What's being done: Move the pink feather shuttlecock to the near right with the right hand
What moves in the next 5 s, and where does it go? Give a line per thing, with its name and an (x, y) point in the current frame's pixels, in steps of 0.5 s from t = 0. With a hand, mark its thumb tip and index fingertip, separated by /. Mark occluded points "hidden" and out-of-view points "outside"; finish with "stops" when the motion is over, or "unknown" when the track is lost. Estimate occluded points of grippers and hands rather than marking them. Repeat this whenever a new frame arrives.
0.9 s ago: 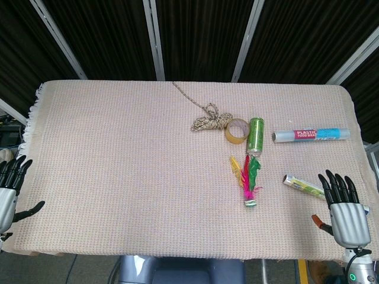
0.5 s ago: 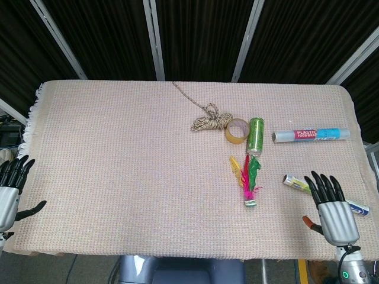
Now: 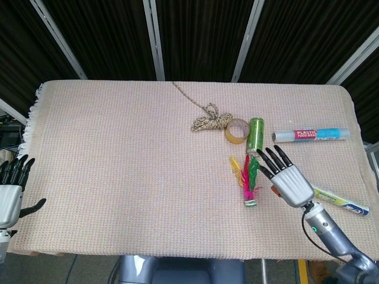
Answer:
pink feather shuttlecock: (248, 180) (248, 180) (248, 180) (249, 182) (261, 191) (280, 200) (281, 203) (280, 217) (280, 226) (280, 230) (280, 230)
left robot hand: (46, 199)/(34, 158) (45, 198)/(34, 157) (44, 197)/(32, 157) (43, 196)/(32, 156) (45, 197)/(35, 157) (50, 199)/(43, 159) (53, 200)/(47, 160) stops
right robot hand: (272, 187)/(259, 166) (251, 184)/(244, 173) (246, 178)/(240, 169) (245, 176)/(240, 168) (259, 183)/(252, 175) (285, 194)/(278, 185) (288, 199)/(281, 188) (287, 212)/(280, 199) (303, 223)/(295, 202) (315, 227)/(309, 197) (317, 220)/(315, 182)

